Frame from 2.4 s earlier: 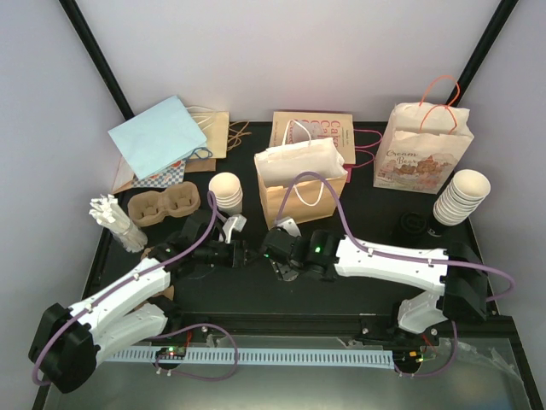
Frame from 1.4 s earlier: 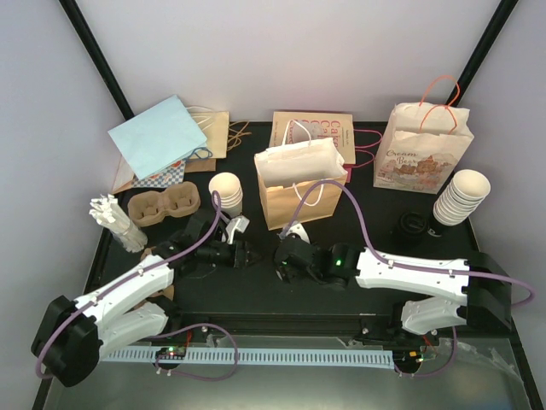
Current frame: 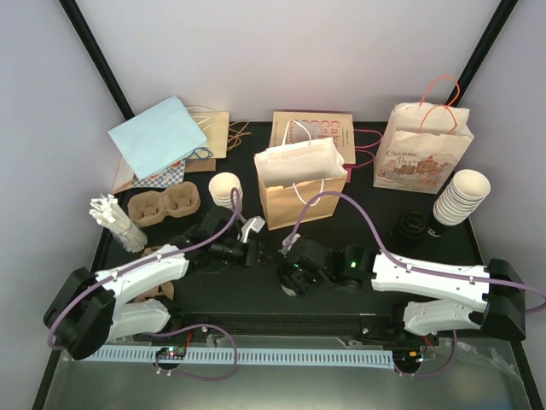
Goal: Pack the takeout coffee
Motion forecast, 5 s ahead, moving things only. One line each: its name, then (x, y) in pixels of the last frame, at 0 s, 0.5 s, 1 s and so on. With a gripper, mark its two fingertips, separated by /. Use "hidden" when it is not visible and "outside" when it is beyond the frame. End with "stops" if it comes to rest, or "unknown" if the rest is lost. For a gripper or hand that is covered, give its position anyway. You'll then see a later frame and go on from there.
robot's left gripper: (273, 260)/(277, 260) (276, 265)/(280, 265) (276, 265)/(280, 265) (273, 259)/(281, 261) (278, 266)/(285, 267) (278, 265)/(285, 267) (278, 265)/(286, 266) (277, 265)/(286, 266) (274, 256)/(285, 259) (268, 249)/(279, 251) (264, 249)/(275, 251)

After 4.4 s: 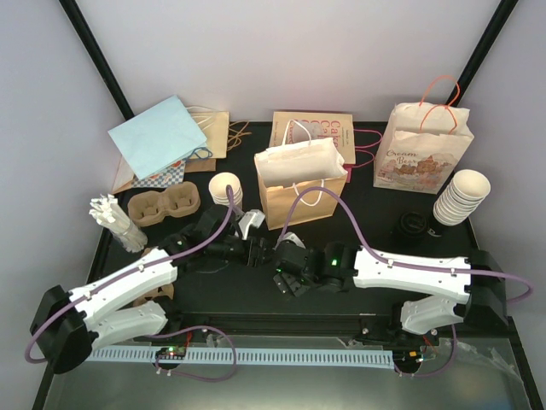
brown paper bag with white handles: (301, 184) (301, 184) (301, 184) (301, 184) (301, 184) (301, 184) (301, 184) (301, 184) (301, 184) (301, 184) (293, 195)
white coffee cup with black lid: (292, 279) (292, 279) (292, 279) (292, 279) (292, 279) (292, 279) (293, 278) (306, 264) (316, 253) (317, 251) (313, 220)
robot's left gripper: (269, 251)/(280, 253) (264, 249)/(275, 251) (264, 249)/(275, 251) (263, 249)/(274, 251) (260, 249)/(272, 251) (260, 249)/(271, 251) (256, 249)/(269, 251) (225, 233)/(251, 233) (234, 184)/(265, 180) (245, 175)/(266, 171) (253, 173)/(253, 173)
robot's right gripper: (280, 282)/(306, 263) (281, 280)/(307, 264) (282, 281)/(306, 265) (283, 280)/(305, 265) (284, 279)/(305, 265) (283, 280)/(303, 266) (284, 281)/(304, 266) (298, 262)/(320, 248) (319, 251)/(342, 240) (317, 255)/(339, 241) (301, 222)/(321, 205)

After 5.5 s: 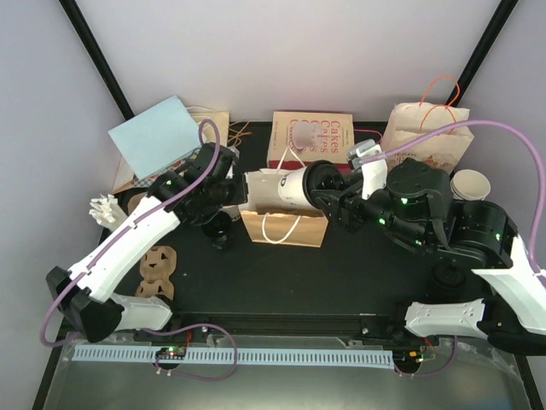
brown paper bag with white handles: (284, 208) (283, 223) (285, 228) (283, 239) (284, 247) (285, 248) (288, 247) (289, 245) (292, 246) (298, 248) (302, 247)
white coffee cup with black lid: (308, 185) (305, 219) (302, 229) (304, 239) (309, 246) (312, 246) (314, 246) (307, 247) (303, 249) stops
brown pulp cup carrier: (285, 223) (284, 233) (286, 237) (286, 240) (287, 242) (287, 244) (286, 250) (284, 249) (285, 247) (289, 245) (292, 243)
robot's left gripper: (244, 190)/(244, 190) (247, 205)/(247, 205) (238, 207)/(256, 206) (229, 178)/(259, 197) (261, 191)/(273, 223) (278, 213)/(281, 225) (280, 219)/(280, 219) (282, 217)/(282, 217) (278, 211)/(278, 211) (284, 219)/(284, 219) (289, 222)/(289, 222)
robot's right gripper: (315, 193)/(340, 178) (308, 228)/(330, 210) (303, 236)/(323, 217) (305, 246)/(324, 227) (310, 252)/(329, 233) (311, 252)/(330, 233) (313, 254)/(332, 236) (307, 261)/(327, 242) (292, 251)/(314, 235) (299, 260)/(321, 247) (302, 257)/(324, 244)

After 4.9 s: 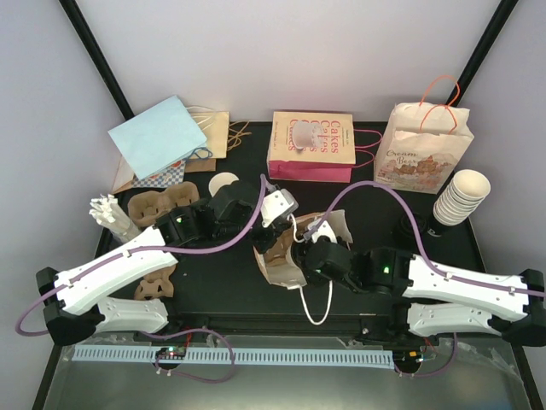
brown paper bag with white handles: (302, 249) (303, 244) (303, 249) (303, 252) (303, 251) (304, 252) (305, 260) (307, 262) stops
brown pulp cup carrier: (292, 243) (293, 241) (295, 244) (297, 246) (297, 246) (297, 247) (296, 251) (297, 254) hidden hidden hidden
robot's left gripper: (289, 223)/(289, 223) (289, 220)/(289, 220) (292, 223)/(292, 223) (294, 226)/(294, 226) (294, 226)/(294, 226) (293, 227)/(293, 227) (292, 239)/(292, 239) (291, 247)/(291, 247) (272, 222)/(287, 244) (267, 194)/(288, 204) (292, 201)/(310, 207)
robot's right gripper: (299, 259)/(321, 246) (304, 259)/(325, 246) (295, 264)/(316, 249) (292, 264)/(313, 249) (294, 262)/(316, 248) (295, 261)/(317, 247) (292, 278)/(312, 262) (298, 276)/(319, 262) (301, 278)/(322, 265) (306, 279)/(328, 267) (309, 276)/(332, 266)

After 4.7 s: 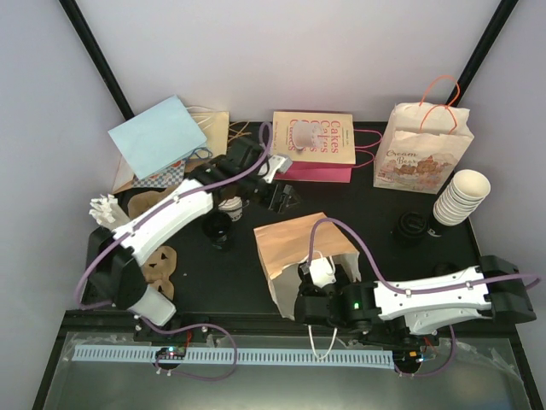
robot's left gripper: (282, 196)/(301, 204) (294, 204)/(312, 210) (295, 213)/(312, 218) (297, 214)/(315, 219) (300, 219)/(315, 223) stops
robot's right gripper: (305, 279)/(327, 267) (310, 276)/(333, 265) (307, 277)/(329, 266) (301, 281)/(322, 268) (300, 282)/(321, 268) (298, 277)/(319, 264) (304, 272)/(327, 260) (304, 271)/(326, 260) (304, 267)/(327, 256) (307, 267)/(330, 257) (307, 271)/(329, 261)

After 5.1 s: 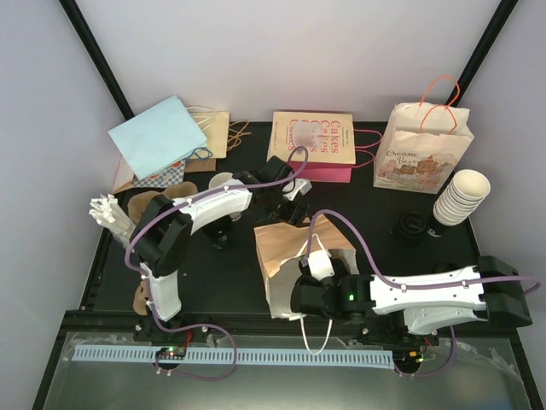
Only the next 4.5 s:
brown paper bag with white handles: (306, 266) (304, 264) (310, 262) (317, 258) (321, 256) (320, 256) (319, 255) (318, 255) (315, 256) (312, 258)
white coffee cup with black lid: (313, 265) (312, 265) (316, 265) (322, 262) (326, 258) (326, 259) (325, 260) (325, 261) (322, 263) (319, 265)
robot's left gripper: (297, 219)/(313, 225) (289, 215)/(312, 223) (298, 214)/(317, 219) (304, 214)/(321, 218) (302, 214)/(319, 219) (301, 215)/(318, 220) (301, 216)/(318, 222) (299, 213)/(317, 220) (285, 200)/(308, 207) (297, 206)/(316, 212)
robot's right gripper: (306, 272)/(328, 261) (303, 274)/(324, 263) (309, 272)/(331, 263) (316, 270)/(340, 263) (318, 266)/(342, 258) (326, 264)/(351, 258) (320, 266)/(344, 260) (313, 271)/(335, 264) (305, 275)/(327, 267) (311, 272)/(334, 265)

